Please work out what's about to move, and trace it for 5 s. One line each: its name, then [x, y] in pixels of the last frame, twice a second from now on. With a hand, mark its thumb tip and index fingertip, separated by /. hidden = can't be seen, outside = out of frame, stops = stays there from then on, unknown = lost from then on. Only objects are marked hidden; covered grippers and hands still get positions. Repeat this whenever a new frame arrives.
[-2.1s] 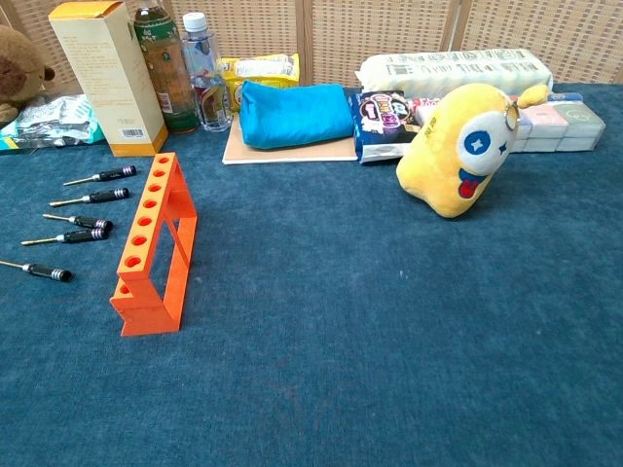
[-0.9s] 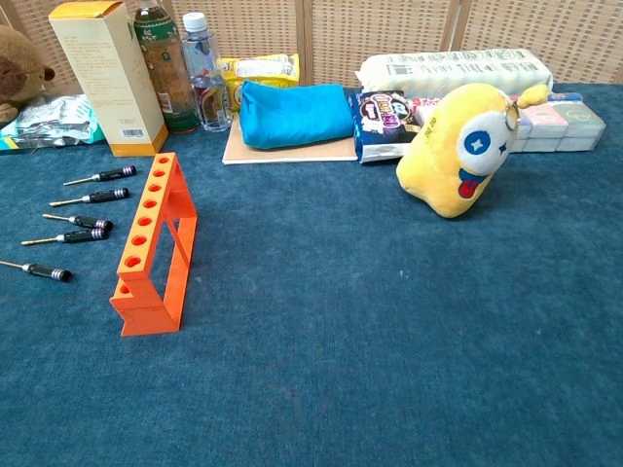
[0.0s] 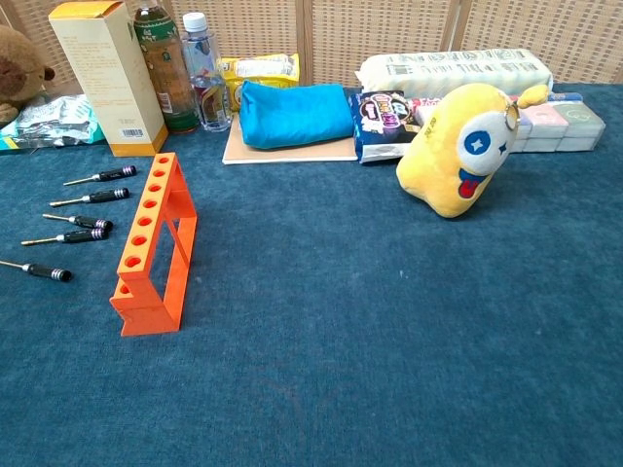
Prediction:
five-fingered robot hand: outside [0, 254]/[8, 218] [8, 261]/[39, 228] [30, 269]/[66, 241] [47, 273]/[79, 252] [50, 276]/[78, 259] [50, 281]/[76, 266] [52, 282]/[76, 270] [46, 283]/[67, 275] [19, 262]/[34, 256] [0, 246]/[11, 240]

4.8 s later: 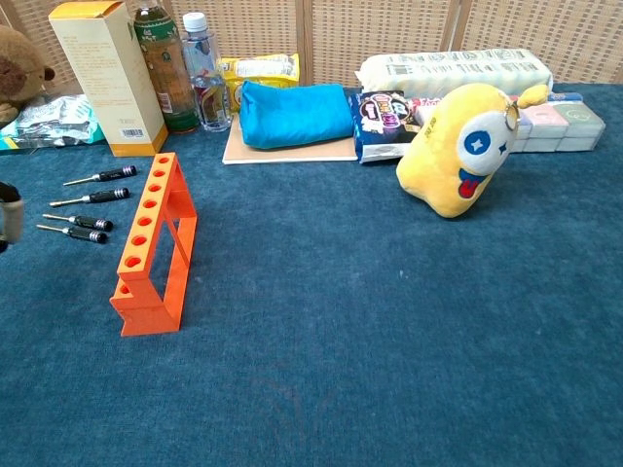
black-handled screwdriver: hidden hidden [1, 221] [11, 205] [35, 192] [59, 196] [39, 208] [42, 205] [60, 214] [67, 223] [76, 232]
five-fingered robot hand: [0, 246]/[11, 240] outside outside [0, 178]/[0, 153] [0, 181]/[3, 155] [20, 188]/[37, 160] [3, 192]/[15, 169] [5, 192]/[21, 170] [26, 203]/[44, 180] [34, 213]/[51, 189] [44, 221]/[60, 198]

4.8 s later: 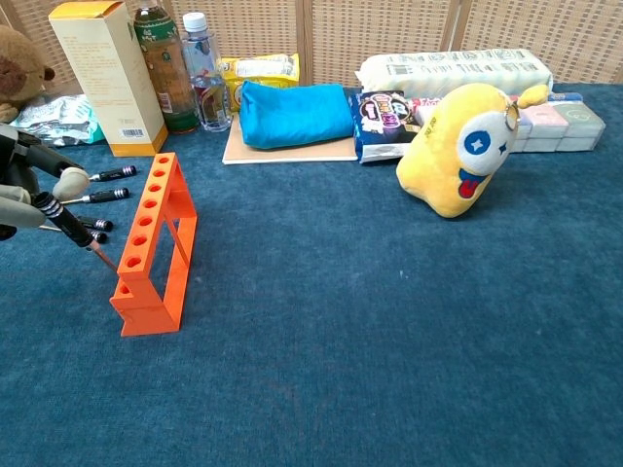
black-handled screwdriver: [74, 230] [79, 235] [83, 240] [84, 247] [87, 258] [92, 267] [93, 274] [95, 279] stops
orange rack with holes: [158, 247] [158, 247] [158, 247] [158, 247] [156, 248] [152, 249] [147, 250] [144, 250] stops
five-fingered robot hand: [42, 219]/[57, 197] [48, 225]/[65, 202] [52, 229]/[70, 207] [54, 236]/[72, 215] [60, 249]/[78, 229] [66, 258]/[85, 239] [67, 262]/[87, 243] [65, 260]/[96, 244] [54, 241]/[107, 225] [26, 202]/[78, 183] [0, 165]/[36, 144]

